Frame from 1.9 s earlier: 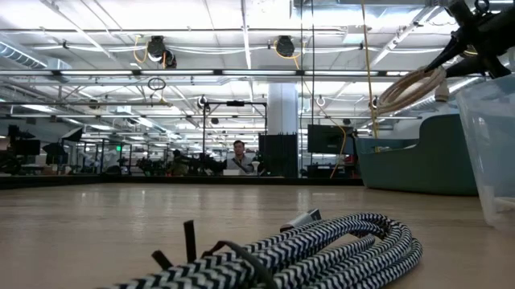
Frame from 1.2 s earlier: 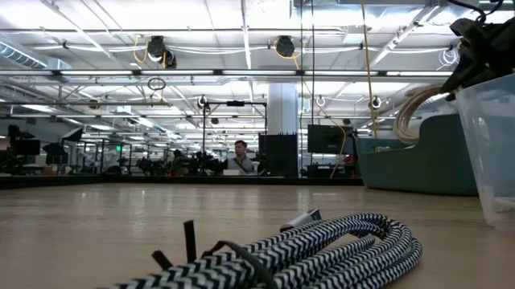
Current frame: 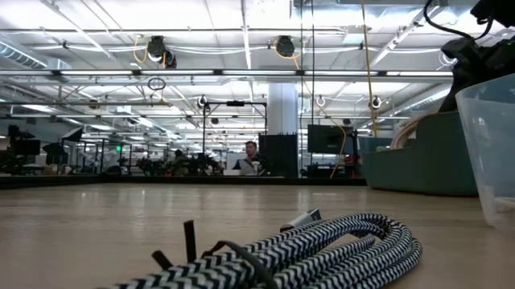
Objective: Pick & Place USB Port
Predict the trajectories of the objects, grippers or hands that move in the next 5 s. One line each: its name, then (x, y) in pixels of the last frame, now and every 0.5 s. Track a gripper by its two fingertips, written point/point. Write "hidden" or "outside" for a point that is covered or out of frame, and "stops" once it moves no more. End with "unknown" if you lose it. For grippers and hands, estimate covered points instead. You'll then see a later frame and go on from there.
beige coiled USB cable: (423, 143) (418, 157) stops
black-and-white braided USB cable: (286, 258) (286, 258) (286, 258) (286, 258) (286, 258) (286, 258) (286, 258) (286, 258) (288, 260) (298, 267) hidden
robot's left gripper: outside outside outside outside outside outside outside (123, 114)/(208, 31) outside outside (261, 164)/(265, 164)
robot's right gripper: (443, 108)/(452, 115) (450, 108)/(467, 117) (438, 85)/(454, 88) outside/(341, 12) outside/(343, 19) (386, 5)/(387, 27) (420, 9)/(419, 30) (435, 35)/(436, 56) (437, 36)/(437, 57) (432, 32)/(431, 53) (428, 21)/(428, 44)

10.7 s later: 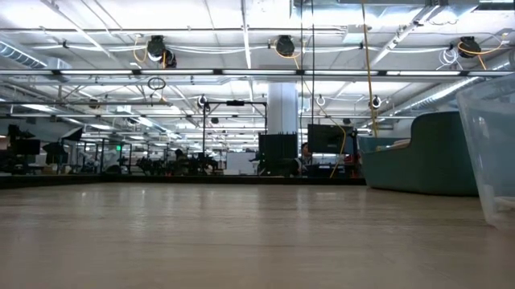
clear plastic bin: (492, 149) (494, 149) (496, 149) (497, 149) (497, 149) (497, 149) (497, 149) (497, 149) (497, 149) (501, 145) (505, 140)
robot's left gripper: outside outside outside outside (420, 77)/(420, 77) (487, 122)/(487, 122) outside outside outside outside outside
robot's right gripper: outside outside outside outside outside (450, 18)/(450, 18) (452, 28)/(452, 28) (458, 61)/(458, 61) (451, 121)/(451, 121) (498, 110)/(498, 110) outside

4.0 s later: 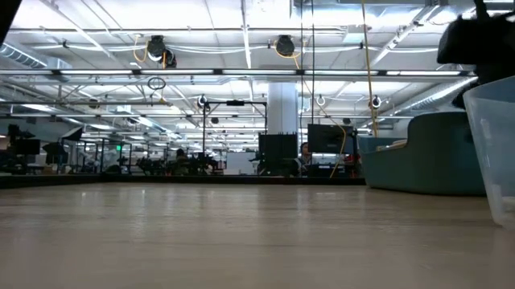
clear plastic bin: (497, 149) (501, 145) (505, 140) (508, 134) (511, 120) (513, 108) stops
robot's right gripper: (451, 121)/(451, 121) (498, 110)/(498, 110) outside outside outside outside outside outside outside (413, 17)/(413, 17) (415, 44)/(415, 44)

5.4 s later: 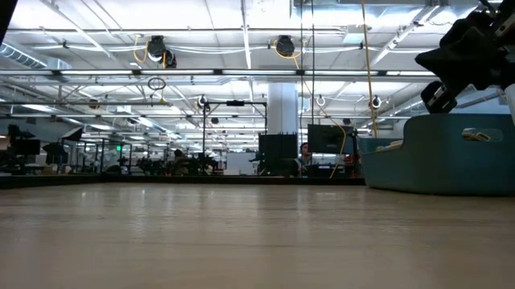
robot's left gripper: outside outside outside outside outside outside outside outside outside (200, 8)/(200, 8) (153, 65)/(153, 65)
robot's right gripper: (415, 71)/(415, 71) (415, 73)/(415, 73) (412, 87)/(412, 87) (412, 84)/(412, 84) (411, 80)/(411, 80) (411, 80)/(411, 80) (413, 54)/(413, 54) (412, 57)/(412, 57) (412, 62)/(412, 62) stops

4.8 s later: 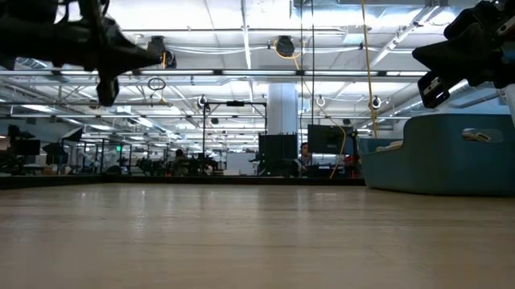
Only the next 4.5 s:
robot's left gripper: (163, 54)/(163, 54) (149, 59)/(149, 59) (145, 89)/(145, 89) (140, 61)/(140, 61) (132, 65)/(132, 65) (130, 72)/(130, 72) (129, 71)/(129, 71) (128, 74)/(128, 74) (111, 62)/(110, 61) (113, 67)/(112, 66)

